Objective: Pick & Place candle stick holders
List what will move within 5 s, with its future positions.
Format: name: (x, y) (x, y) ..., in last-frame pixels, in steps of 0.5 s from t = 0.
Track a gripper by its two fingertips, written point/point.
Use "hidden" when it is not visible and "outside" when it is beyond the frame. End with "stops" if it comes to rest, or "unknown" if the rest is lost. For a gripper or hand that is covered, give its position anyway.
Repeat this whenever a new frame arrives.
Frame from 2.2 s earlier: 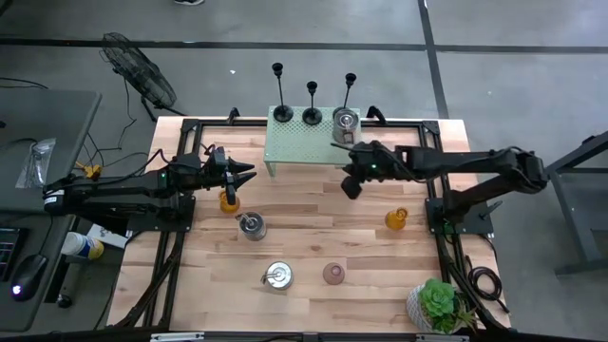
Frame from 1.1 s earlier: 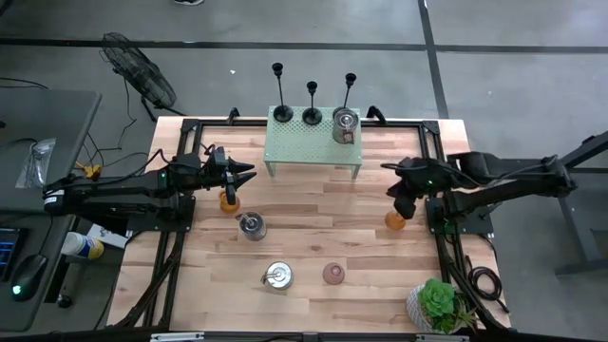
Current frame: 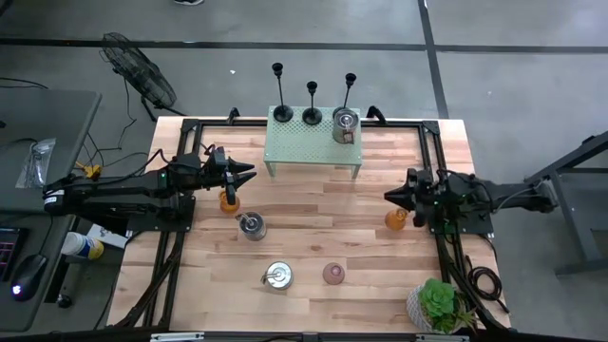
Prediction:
robot's left gripper: (254, 166)/(256, 172) (254, 166)/(256, 172) (255, 166)/(256, 172) (254, 166)/(256, 172) (255, 166)/(256, 172) (256, 172)/(257, 179) (257, 178)/(257, 189) (253, 181)/(252, 196) (248, 193)/(246, 208) (240, 209)/(237, 226) (244, 225)/(237, 245)

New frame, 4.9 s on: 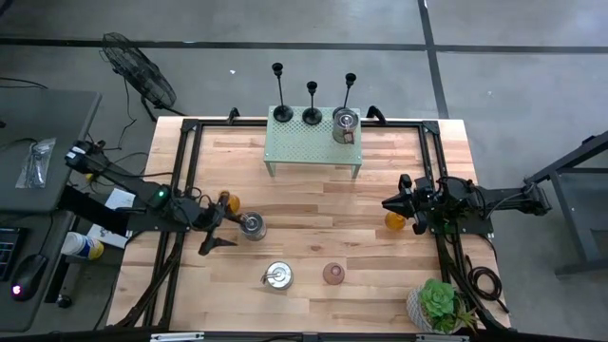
silver metal candle holder cup: (252, 226) (253, 226) (253, 225) (255, 225) (258, 222) (260, 220) (261, 222) (264, 225) (267, 229) (271, 227) (280, 216)
robot's left gripper: (244, 225)/(237, 245) (246, 217)/(241, 237) (243, 210)/(242, 230) (246, 213)/(246, 233) (250, 207)/(252, 231) (254, 211)/(255, 235) (258, 211)/(260, 235) (268, 217)/(270, 241) (275, 223)/(277, 245) (275, 216)/(279, 238) (282, 205)/(289, 228)

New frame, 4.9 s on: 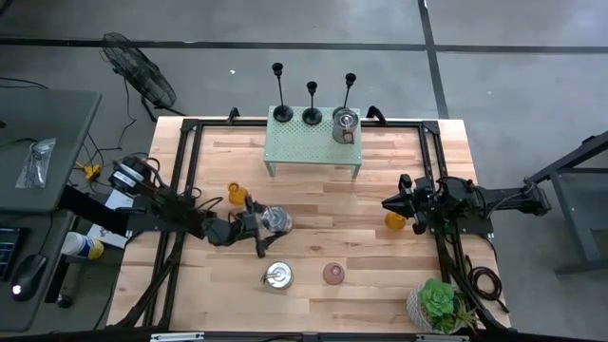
silver metal candle holder cup: (276, 220) (294, 198) (295, 160) (302, 134) (314, 129) (319, 128) stops
robot's left gripper: (280, 209)/(286, 231) (297, 185)/(306, 207) (298, 142)/(313, 160) (295, 124)/(313, 138) (311, 117)/(330, 131) (307, 120)/(328, 130) (306, 119)/(327, 127) (307, 116)/(327, 125) (309, 117)/(329, 126) (310, 120)/(329, 129) (311, 121)/(331, 131)

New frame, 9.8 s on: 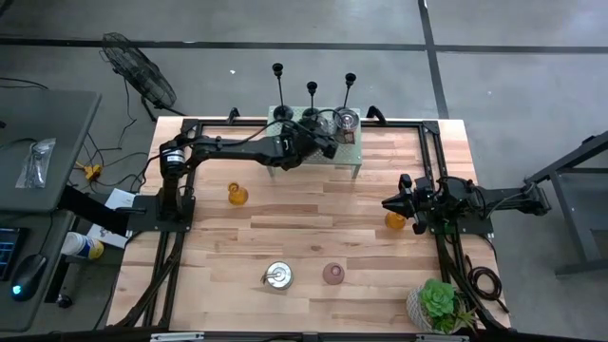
robot's left gripper: (309, 123)/(330, 133) (306, 120)/(328, 129) (306, 119)/(329, 128) (307, 114)/(330, 123) (304, 107)/(328, 115) (304, 105)/(329, 112) (313, 123)/(337, 137) (309, 146)/(330, 165) (310, 173)/(317, 183) (309, 196)/(310, 203) (286, 202)/(286, 208)

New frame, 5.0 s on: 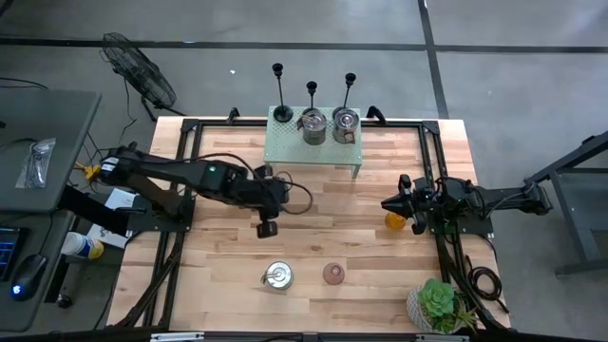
robot's left gripper: (286, 202)/(286, 208) (275, 208)/(274, 215) (257, 220)/(256, 226) (255, 219)/(255, 225) (253, 230)/(253, 236) (264, 246)/(265, 261) (271, 249)/(276, 264) (270, 250)/(276, 265) (268, 254)/(272, 264) stops

